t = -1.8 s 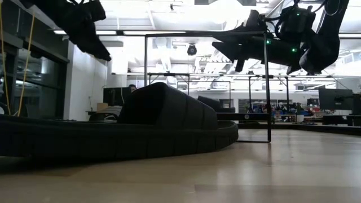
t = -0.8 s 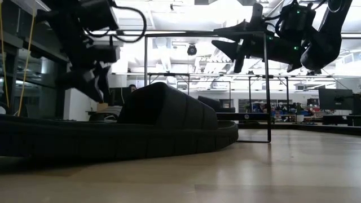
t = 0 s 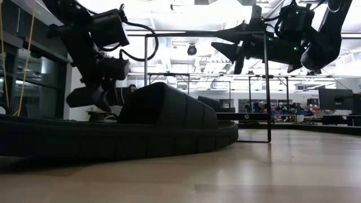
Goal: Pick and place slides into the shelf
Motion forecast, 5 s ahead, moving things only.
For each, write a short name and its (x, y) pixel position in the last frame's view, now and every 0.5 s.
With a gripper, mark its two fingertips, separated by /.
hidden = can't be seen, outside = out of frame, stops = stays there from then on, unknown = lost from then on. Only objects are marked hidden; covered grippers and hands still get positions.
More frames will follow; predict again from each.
black slide sandal: (117, 117) (117, 117) (117, 117) (117, 116) (116, 109) (114, 95) (118, 61) (127, 29) (122, 25) (121, 27) (127, 23)
robot's left gripper: (115, 102)/(110, 111) (111, 108)/(106, 118) (116, 103)/(112, 112) (115, 108)/(114, 109) (112, 104)/(112, 104) (110, 74)/(110, 74) (111, 40)/(111, 40) outside outside outside outside
robot's right gripper: (213, 34)/(211, 43) (213, 35)/(211, 44) (213, 35)/(211, 44) (213, 35)/(211, 44) (212, 36)/(211, 46) (212, 42)/(211, 51) (208, 35)/(204, 45) (196, 48)/(194, 54) (196, 38)/(196, 48) (199, 42)/(198, 53) (200, 46)/(200, 58)

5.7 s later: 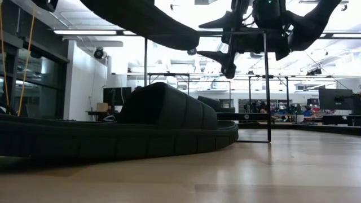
black slide sandal: (135, 16) (141, 18) (146, 19) (148, 22) (145, 18) (143, 16) (143, 17) (145, 18) (146, 19) (151, 16) (164, 24)
robot's right gripper: (199, 29)/(197, 52) (196, 29)/(195, 53) (195, 31)/(194, 50) (196, 41)/(196, 59) (194, 25)/(193, 45) (191, 22)/(189, 42) (191, 25)/(190, 45) (191, 42)/(191, 44) (191, 48)/(191, 48) (199, 39)/(199, 39) (212, 35)/(212, 35)

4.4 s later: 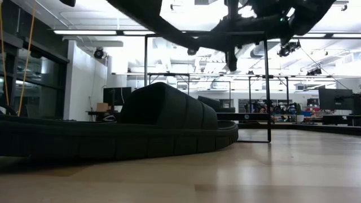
black slide sandal: (148, 14) (162, 23) (169, 41) (169, 90) (166, 87) stops
robot's left gripper: outside outside outside outside outside outside (147, 0)/(147, 0) stops
robot's right gripper: (195, 43)/(195, 43) (211, 35)/(211, 35) (211, 31)/(211, 31) (209, 41)/(209, 41) (207, 45)/(207, 47) (205, 49)/(209, 53) (202, 75)/(205, 76) (178, 85)/(178, 87) (166, 82)/(166, 85) (166, 78)/(165, 83) (161, 87)/(161, 92)

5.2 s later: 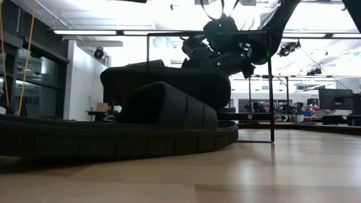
black slide sandal: (166, 87) (173, 88) (180, 89) (185, 90) (186, 95) (191, 95) (196, 96) (197, 97) (196, 96) (197, 97) (198, 100)
robot's right gripper: (160, 86)/(160, 89) (162, 91)/(162, 91) (170, 82)/(170, 82) (178, 89)/(178, 89) (179, 91)/(179, 91) (183, 91)/(183, 91) (188, 86)/(188, 86) (190, 88)/(190, 88) (192, 88)/(192, 88) (195, 91)/(193, 88) (195, 92)/(192, 87)

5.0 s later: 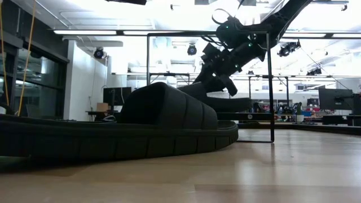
black slide sandal: (198, 100) (203, 104) (206, 104) stops
robot's left gripper: (146, 3)/(146, 3) (146, 3)/(146, 3) (145, 5)/(145, 5) (144, 6)/(144, 6) (141, 15)/(141, 15) (140, 22)/(140, 22) (130, 14)/(130, 14) (99, 22)/(99, 22) (124, 36)/(109, 36) (160, 77)/(137, 92) (171, 85)/(156, 102)
robot's right gripper: (195, 92)/(192, 87) (201, 100)/(198, 95) (208, 102)/(205, 97) (215, 95)/(212, 91) (218, 86)/(218, 80) (208, 55)/(211, 54) (208, 31)/(208, 32) (203, 8)/(204, 16) (208, 2)/(208, 11) (211, 4)/(211, 14) (212, 4)/(211, 14)

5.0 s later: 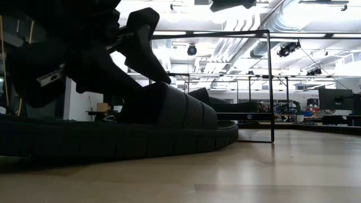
black slide sandal: (120, 129) (122, 126) (126, 107) (120, 65) (105, 34) hidden hidden (134, 2) (143, 8) stops
robot's left gripper: (170, 86)/(155, 102) (169, 86)/(161, 95) (168, 87)/(166, 89) (168, 22)/(167, 23) (150, 17)/(150, 17) outside outside outside outside outside outside
robot's right gripper: (211, 4)/(211, 14) (211, 4)/(211, 14) (211, 4)/(211, 14) (211, 6)/(211, 15) (207, 11)/(210, 16) (207, 11)/(210, 16) (207, 11)/(211, 16) (204, 7)/(210, 12) outside outside outside

